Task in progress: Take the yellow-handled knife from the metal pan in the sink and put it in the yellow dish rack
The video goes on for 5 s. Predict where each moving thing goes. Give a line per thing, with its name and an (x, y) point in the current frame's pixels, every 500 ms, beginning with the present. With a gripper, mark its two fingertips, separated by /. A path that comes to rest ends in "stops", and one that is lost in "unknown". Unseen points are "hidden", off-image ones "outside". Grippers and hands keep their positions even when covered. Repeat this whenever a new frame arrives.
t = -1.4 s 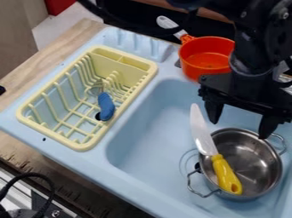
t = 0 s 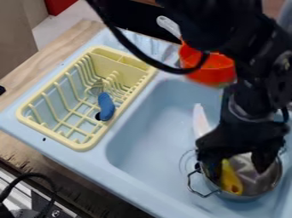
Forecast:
yellow-handled knife: (216, 152) (217, 153) (222, 154) (224, 142) (204, 115) (148, 82) (92, 49) (77, 81) (83, 106) (80, 108) (78, 109)
black robot gripper: (216, 183)/(261, 173) (218, 187)/(254, 179) (224, 191)/(248, 182) (226, 175)/(251, 167) (204, 148)/(232, 140) (139, 109)/(164, 108) (74, 70)/(96, 76) (59, 100)/(80, 107) (60, 122)/(79, 127) (53, 108)/(83, 112) (66, 94)/(104, 97)

